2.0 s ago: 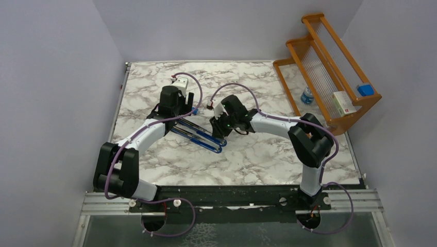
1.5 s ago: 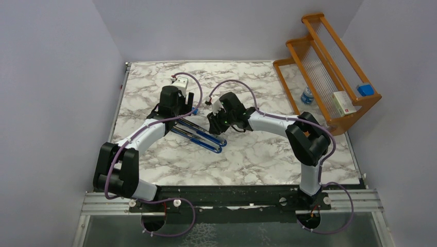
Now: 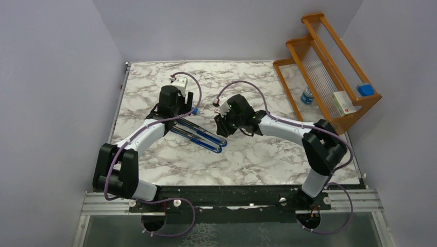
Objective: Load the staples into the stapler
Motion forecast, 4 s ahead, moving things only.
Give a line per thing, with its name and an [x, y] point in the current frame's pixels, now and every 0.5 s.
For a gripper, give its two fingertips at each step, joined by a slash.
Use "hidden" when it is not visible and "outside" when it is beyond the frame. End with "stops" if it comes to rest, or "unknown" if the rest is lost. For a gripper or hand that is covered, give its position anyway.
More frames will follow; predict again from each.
robot's left gripper: [173, 101]/[189, 104] [172, 96]/[188, 96] [171, 110]/[187, 106] [171, 114]/[187, 109] [168, 121]/[183, 115] [170, 129]/[182, 120] [177, 136]/[184, 124] [180, 134]/[184, 121] [181, 130]/[182, 118]
robot's right gripper: [217, 133]/[221, 129] [219, 144]/[222, 138] [216, 151]/[220, 145] [217, 152]/[222, 146] [214, 148]/[218, 143] [213, 147]/[214, 145] [210, 146]/[211, 144] stops

